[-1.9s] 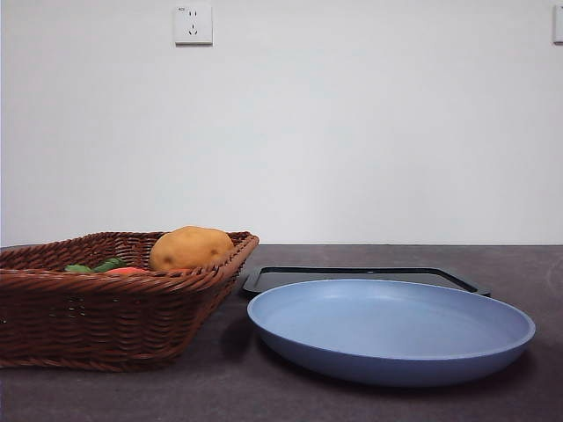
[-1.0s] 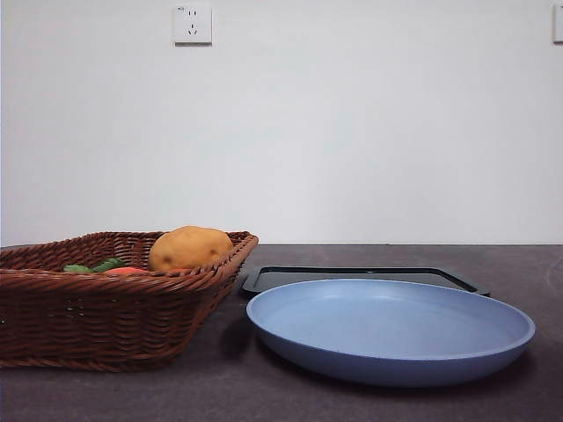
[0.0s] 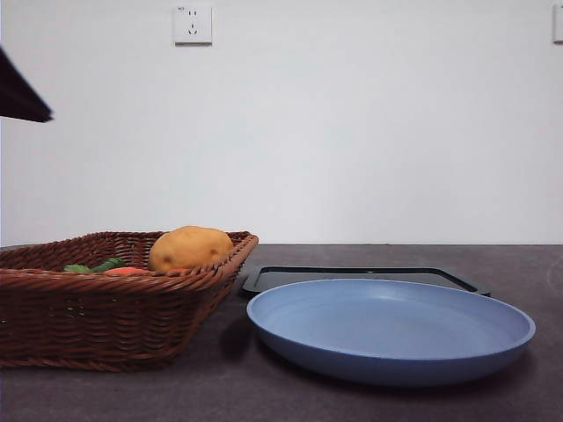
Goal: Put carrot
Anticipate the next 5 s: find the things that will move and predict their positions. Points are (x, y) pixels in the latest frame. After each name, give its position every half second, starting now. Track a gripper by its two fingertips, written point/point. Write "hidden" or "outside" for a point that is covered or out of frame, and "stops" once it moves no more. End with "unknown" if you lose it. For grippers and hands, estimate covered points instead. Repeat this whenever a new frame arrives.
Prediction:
blue plate: (391, 330) (391, 330) (392, 333) (402, 301) (410, 264) (410, 263) (411, 260) (438, 297) (447, 305) (440, 293) (390, 233)
toy carrot with green leaves: (136, 283) (136, 283) (136, 283) (136, 283) (136, 283) (121, 283) (167, 112) (331, 96) (381, 256) (408, 269) (382, 220)
left gripper: (51, 116)/(46, 120) (82, 126)/(64, 145) (102, 124)/(72, 157) (131, 152)/(93, 177) (174, 254)/(137, 263) (155, 295)/(133, 291) (208, 121)/(181, 115) (381, 94)/(349, 87) (429, 261)/(388, 251) (444, 263)/(391, 255) outside
right gripper: outside (495, 295)/(535, 318) (500, 318)/(524, 333) (516, 303)/(527, 313) (524, 267)/(535, 278) (523, 266)/(535, 277) (523, 266)/(535, 277) (555, 291)/(561, 301) (560, 295)/(561, 305) outside (478, 222)/(488, 227)

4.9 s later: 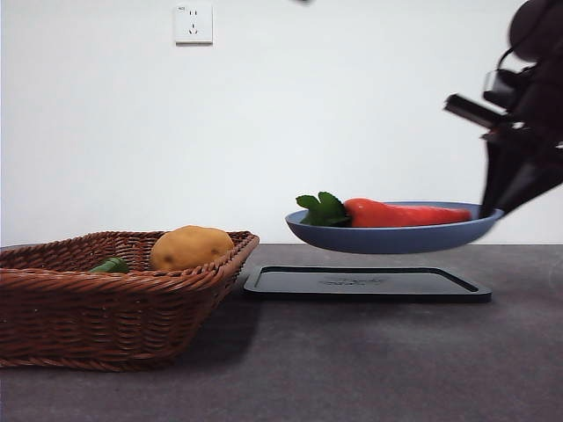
blue plate: (394, 228) (376, 252) (362, 271) stops
toy carrot with green leaves: (385, 215) (371, 240) (360, 260) stops
right gripper: (483, 217)/(491, 222) (461, 240)/(478, 247) (453, 227)/(474, 236) (466, 84)/(475, 86) (464, 31)/(469, 34) (480, 74)/(484, 78) (490, 104)/(494, 107) stops

